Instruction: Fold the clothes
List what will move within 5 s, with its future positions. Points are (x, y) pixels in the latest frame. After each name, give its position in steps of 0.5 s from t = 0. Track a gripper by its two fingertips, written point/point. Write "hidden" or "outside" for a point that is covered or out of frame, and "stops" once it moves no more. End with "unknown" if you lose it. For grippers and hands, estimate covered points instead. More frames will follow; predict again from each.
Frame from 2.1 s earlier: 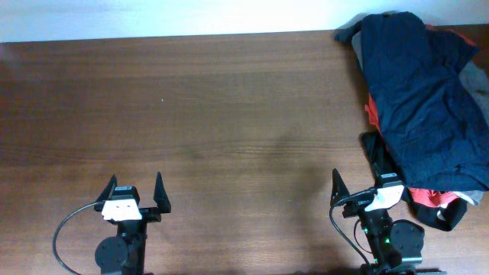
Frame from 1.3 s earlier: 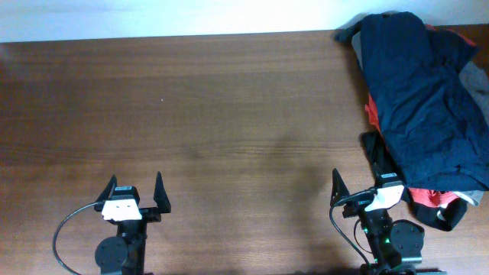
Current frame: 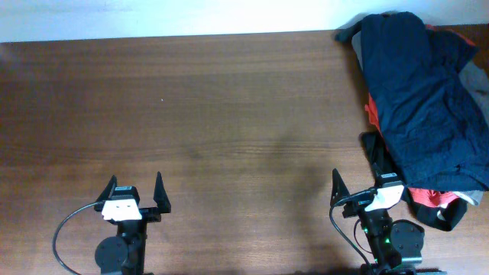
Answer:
navy blue shorts: (428, 105) (428, 105) (428, 105) (428, 105) (428, 105) (428, 105) (428, 105) (428, 105) (423, 106) (347, 112) (276, 119)
robot's left gripper: (116, 177)/(158, 173) (116, 177)/(158, 173) (122, 170)/(164, 171) (114, 111)/(157, 112) (126, 91)/(162, 90) (133, 93)/(167, 92) (138, 91)/(173, 91) (144, 87)/(179, 89) (144, 81)/(176, 83) (100, 69)/(140, 69) (74, 74)/(115, 70)
robot's right gripper: (335, 170)/(373, 164) (335, 170)/(373, 164) (340, 167)/(379, 162) (357, 113)/(402, 113) (368, 85)/(407, 95) (453, 108)/(479, 138) (458, 113)/(484, 139) (457, 128)/(461, 131) (442, 107)/(442, 107) (271, 84)/(271, 84) (193, 146)/(193, 146)

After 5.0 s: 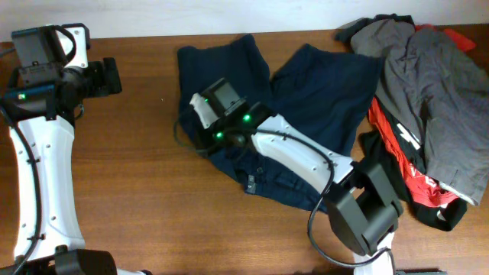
navy blue shorts: (277, 118) (268, 125) (268, 125) (268, 125) (268, 125) (268, 125) (252, 139) (231, 157) (225, 166) (225, 166) (234, 147)
robot's left gripper: (74, 74)/(115, 70) (74, 74)/(115, 70) (126, 76)/(161, 79) (167, 65)/(193, 73) (167, 93)/(192, 94) (153, 84)/(182, 85) (140, 82)/(174, 84) (107, 87)/(144, 86) (95, 91)/(132, 88) (114, 86)/(149, 86) (120, 85)/(155, 86)
robot's right gripper: (195, 144)/(195, 144) (183, 169)/(200, 159) (275, 120)/(302, 118) (286, 119)/(313, 118) (295, 121)/(308, 122) (301, 104)/(311, 107) (279, 96)/(288, 101) (218, 136)/(229, 137) (254, 125)/(278, 124) (305, 115)/(325, 115) (305, 134)/(310, 134)

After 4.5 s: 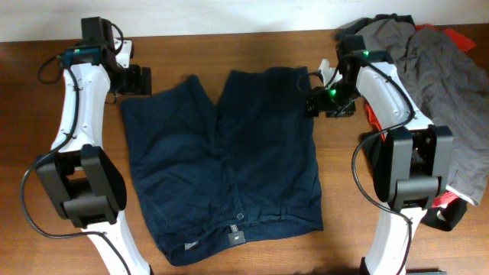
navy blue shorts: (225, 166) (234, 147) (244, 129) (248, 121) (248, 121) (240, 124) (228, 128) (216, 133) (213, 134) (219, 132) (251, 124)
robot's left gripper: (114, 86)/(149, 86) (120, 85)/(155, 86) (125, 84)/(160, 85) (130, 85)/(163, 89) (118, 109)/(144, 102) (140, 111)/(147, 108) (124, 138)/(124, 138) (88, 150)/(109, 136) (96, 95)/(123, 87) (104, 91)/(130, 85) (117, 81)/(144, 77)
robot's right gripper: (305, 115)/(325, 115) (305, 134)/(310, 134) (314, 65)/(314, 65) (307, 87)/(337, 84) (295, 92)/(324, 90) (289, 93)/(319, 92) (289, 96)/(319, 95) (298, 114)/(330, 116) (310, 135)/(335, 138) (320, 124)/(320, 124) (353, 77)/(365, 81)

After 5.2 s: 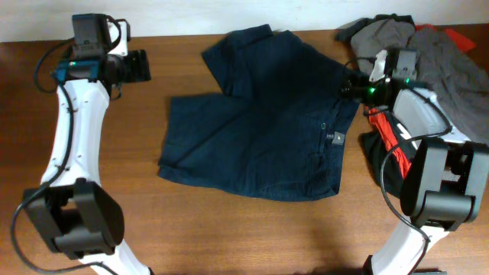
navy blue shorts: (264, 121) (264, 121) (257, 120) (242, 119) (232, 124) (222, 129) stops
robot's left gripper: (123, 66)/(149, 64) (204, 57)/(225, 63) (222, 71)/(241, 80) (174, 92)/(196, 91) (144, 106)/(178, 100) (109, 64)/(157, 54) (118, 182)/(159, 158) (136, 231)/(167, 208) (139, 220)/(156, 210) (153, 210)/(153, 210) (153, 210)/(153, 210)
robot's right gripper: (340, 88)/(369, 97) (307, 90)/(339, 92) (305, 91)/(336, 93) (305, 92)/(336, 94) (314, 83)/(349, 84) (336, 131)/(378, 131) (317, 167)/(351, 170) (311, 177)/(344, 180) (311, 177)/(343, 180) (312, 176)/(342, 178) (302, 171)/(329, 173)

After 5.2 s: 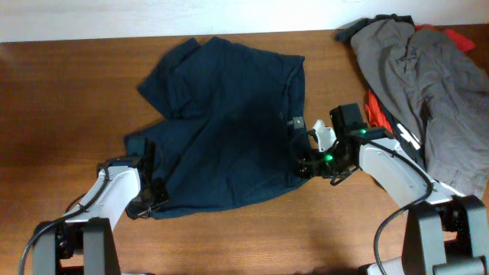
navy blue shorts: (222, 130) (223, 131) (229, 131) (238, 126) (245, 133) (248, 147) (253, 141) (263, 135) (270, 134) (268, 134) (265, 133)
robot's left gripper: (153, 210)/(153, 210) (153, 210)/(153, 210) (153, 210)/(153, 210) (153, 187)/(153, 187) (127, 157)/(127, 157) (140, 116)/(140, 116) (190, 70)/(190, 70) (198, 65)/(198, 65) (196, 58)/(229, 61) (192, 70)/(226, 76) (191, 82)/(223, 92)
robot's right gripper: (295, 172)/(318, 172) (296, 172)/(313, 167) (314, 181)/(314, 181) (322, 177)/(322, 177) (339, 176)/(339, 176) (340, 166)/(340, 166) (346, 142)/(346, 142) (345, 132)/(345, 132) (347, 129)/(349, 130) (339, 136)/(370, 149) (336, 146)/(352, 153)

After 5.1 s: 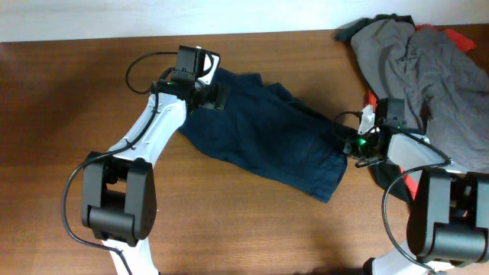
navy blue shorts: (264, 133) (263, 121) (260, 121) (256, 121) (256, 121) (256, 121) (254, 121) (277, 122) (253, 115) (243, 111) (244, 113)
robot's left gripper: (191, 82)/(223, 92) (191, 87)/(223, 97) (194, 91)/(226, 102) (184, 104)/(184, 104) (197, 108)/(197, 108) (197, 109)/(197, 109) (197, 110)/(197, 110) (199, 115)/(199, 115) (215, 115)/(215, 115) (225, 115)/(225, 115) (224, 119)/(224, 119)
robot's right gripper: (338, 146)/(346, 149) (345, 115)/(345, 115) (332, 99)/(355, 96) (341, 111)/(342, 111) (344, 115)/(344, 115) (334, 131)/(350, 138) (335, 135)/(335, 135) (365, 133)/(365, 133) (299, 98)/(299, 98) (284, 92)/(284, 92) (288, 88)/(288, 88)

